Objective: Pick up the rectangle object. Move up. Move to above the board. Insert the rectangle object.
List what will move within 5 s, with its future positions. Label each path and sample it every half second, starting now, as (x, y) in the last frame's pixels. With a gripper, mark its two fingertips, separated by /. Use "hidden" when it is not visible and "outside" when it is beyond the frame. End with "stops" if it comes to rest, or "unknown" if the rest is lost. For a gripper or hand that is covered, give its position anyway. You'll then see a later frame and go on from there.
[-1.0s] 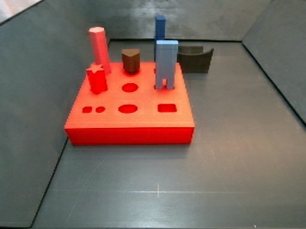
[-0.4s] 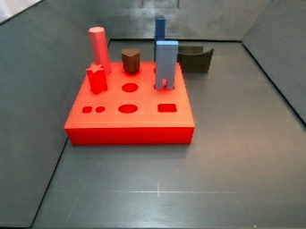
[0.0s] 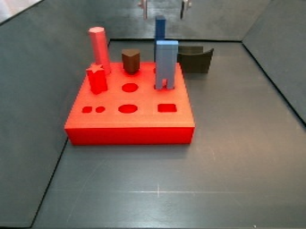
dark blue rectangular block: (159, 44) (159, 44) (158, 44) (158, 44) (159, 42) (160, 30) (155, 15) (152, 3) (149, 1) (146, 2) (144, 2)
gripper: (180, 22)/(148, 21) (176, 33)/(145, 34) (175, 35)/(144, 36) (166, 36)/(152, 36) (167, 33)/(153, 34) (169, 19)/(154, 20) outside outside outside outside outside

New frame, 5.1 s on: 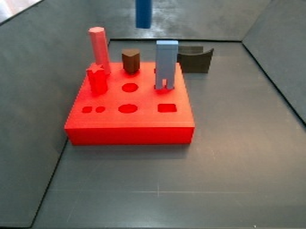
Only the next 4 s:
dark blue rectangular block: (144, 2) (169, 4) (188, 9) (189, 18) (185, 31) (181, 51) (177, 65) (175, 75) (172, 86)
gripper: outside outside outside outside (198, 10)/(185, 3) (185, 43)/(181, 34) (183, 59)/(178, 49) (179, 67)/(176, 56) (177, 82)/(175, 71)

